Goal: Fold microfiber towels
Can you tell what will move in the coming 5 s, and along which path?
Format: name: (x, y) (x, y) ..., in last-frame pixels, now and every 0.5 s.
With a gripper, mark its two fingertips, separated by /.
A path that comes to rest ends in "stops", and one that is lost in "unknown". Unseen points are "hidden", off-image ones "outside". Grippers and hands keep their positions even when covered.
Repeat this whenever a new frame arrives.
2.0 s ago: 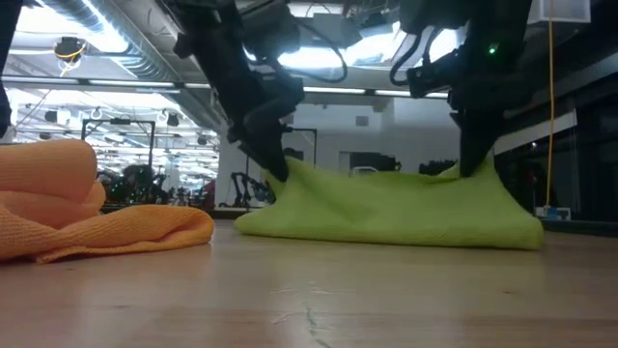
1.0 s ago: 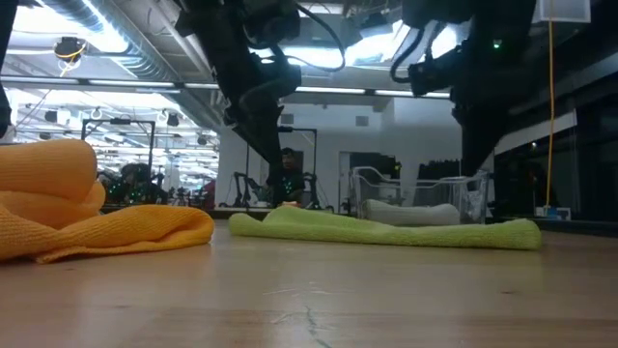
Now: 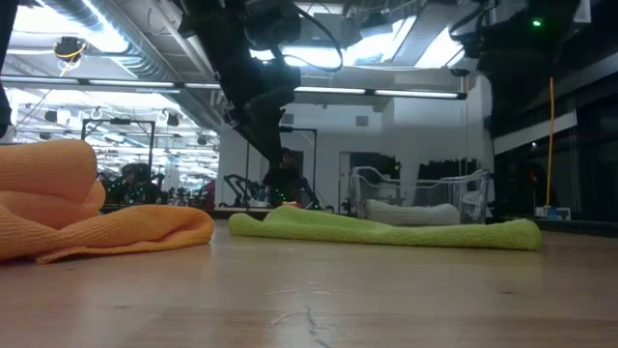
robot's left gripper: (274, 161)/(279, 162) (280, 158)/(285, 159) (282, 157)/(287, 158) (290, 153)/(295, 153) stops
robot's right gripper: (496, 129)/(502, 128) (485, 155)/(485, 171) (480, 169)/(480, 184) (493, 212)/(501, 223) (478, 219)/(486, 231) (513, 197)/(514, 216) (532, 220)/(534, 236) (526, 222)/(527, 240) (504, 206)/(502, 223) (507, 210)/(506, 211) (504, 194)/(504, 195)

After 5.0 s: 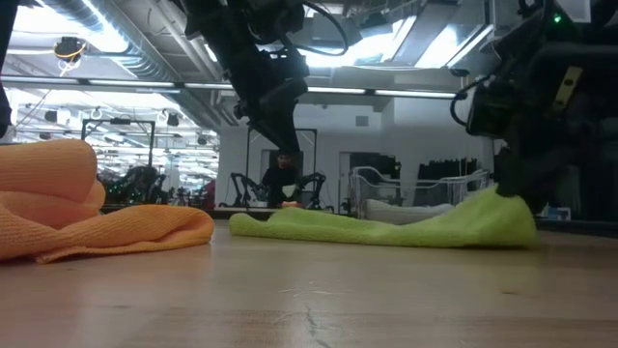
lime green microfiber towel: (389, 226) (411, 230) (449, 236) (452, 239) (454, 241) (454, 241) (456, 238) (456, 236) (456, 236) (445, 236) (426, 237)
robot's left gripper: (291, 152)/(296, 153) (291, 152)/(296, 153) (292, 152)/(297, 152) (292, 152)/(297, 152) (292, 152)/(296, 152) (294, 150)/(299, 151) (294, 150)/(300, 150) (294, 150)/(300, 150) (308, 145)/(314, 145) stops
robot's right gripper: (504, 194)/(504, 195) (546, 201)/(545, 202) outside outside outside (437, 164)/(437, 164) (419, 240)/(419, 240) (433, 230)/(433, 229) (519, 206)/(519, 205) (540, 251)/(539, 251) (391, 242)/(391, 243)

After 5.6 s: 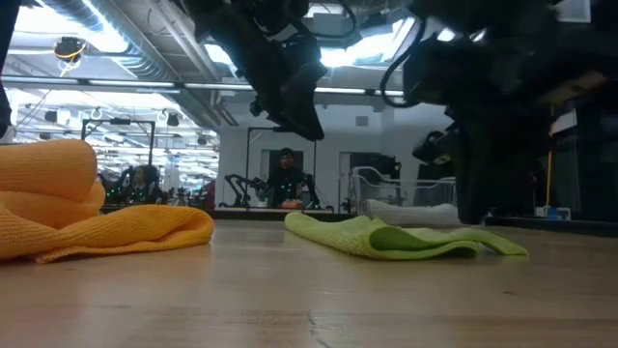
lime green microfiber towel: (404, 238) (404, 238) (404, 238) (402, 237) (427, 222) (453, 207) (479, 191) (452, 202) (424, 213) (403, 223) (404, 229)
robot's left gripper: (316, 139)/(322, 138) (320, 138)/(326, 136) (319, 139)/(325, 137) (317, 141)/(322, 139) (317, 142)/(322, 140) (308, 148)/(312, 148) (302, 150)/(306, 150) (272, 110)/(276, 112) (243, 95)/(247, 98) stops
robot's right gripper: (474, 220)/(470, 221) (462, 214)/(457, 213) (484, 257)/(438, 248) (456, 266)/(427, 248) (460, 252)/(447, 245) (492, 178)/(491, 178) (534, 108)/(533, 108) (421, 136)/(420, 136) (384, 171)/(384, 171) (375, 190)/(369, 187) (458, 170)/(449, 168)

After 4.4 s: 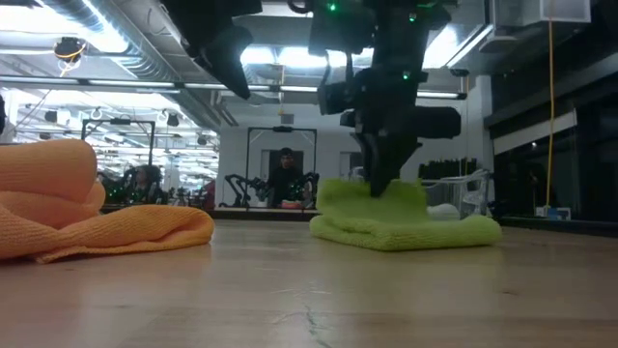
robot's left gripper: (243, 95)/(247, 98) (243, 95)/(247, 98) (244, 96)/(248, 98) (249, 93)/(254, 95) (251, 92)/(256, 93) (252, 91)/(257, 93) (277, 97)/(281, 96) (362, 158)/(362, 160) (425, 84)/(429, 82) (411, 91)/(424, 85) (432, 102)/(445, 101)
robot's right gripper: (376, 196)/(371, 193) (432, 171)/(424, 169) (566, 183)/(551, 182) (484, 162)/(469, 165) (469, 210)/(452, 205) (426, 168)/(407, 164) (432, 172)/(403, 167) (484, 224)/(439, 209) (495, 227)/(444, 209) (480, 226)/(438, 206) (494, 232)/(448, 212)

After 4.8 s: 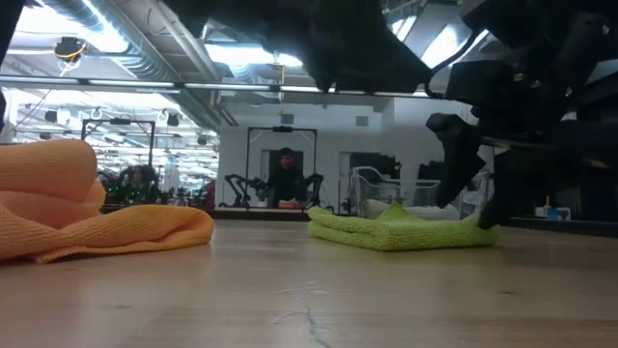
lime green microfiber towel: (405, 231) (405, 231) (405, 231) (405, 231) (405, 231) (405, 231) (405, 231) (408, 232) (415, 231) (428, 228) (442, 220)
robot's left gripper: (418, 84)/(431, 74) (441, 146)/(459, 149) (435, 154)/(459, 149) (413, 188)/(437, 184) (396, 208)/(417, 211) (386, 245)/(407, 256) (384, 248)/(404, 260) (380, 251)/(398, 262) (381, 255)/(386, 257) (408, 235)/(408, 235) (452, 182)/(452, 182)
robot's right gripper: (483, 228)/(441, 207) (493, 231)/(447, 211) (492, 230)/(447, 212) (492, 231)/(447, 212) (490, 229)/(445, 211) (524, 239)/(466, 223) (504, 267)/(456, 246) (496, 263)/(472, 253) (493, 263)/(474, 255) (499, 253)/(497, 252) (541, 236)/(540, 236)

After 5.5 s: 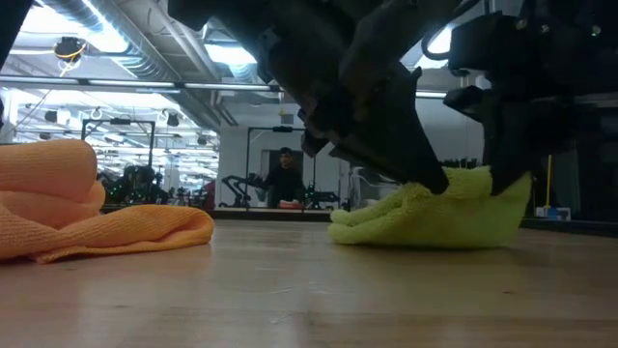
lime green microfiber towel: (437, 214) (419, 206) (402, 203) (424, 204) (453, 192) (447, 203) (435, 218) (433, 221) stops
robot's left gripper: (440, 186)/(440, 186) (432, 166)/(432, 166) (399, 165)/(399, 165) (414, 159)/(414, 159) (466, 112)/(466, 112) (399, 167)/(399, 167) (375, 185)/(375, 185) (369, 191)/(371, 190) (360, 191)/(372, 189) (325, 150)/(335, 148) (236, 159)/(240, 164)
robot's right gripper: (490, 193)/(489, 193) (462, 184)/(461, 183) (441, 173)/(440, 173) (468, 187)/(466, 186) (518, 138)/(515, 138) (457, 178)/(456, 178) (458, 198)/(456, 198) (456, 198)/(446, 196) (449, 195)/(434, 188) (463, 192)/(452, 187) (382, 127)/(373, 138)

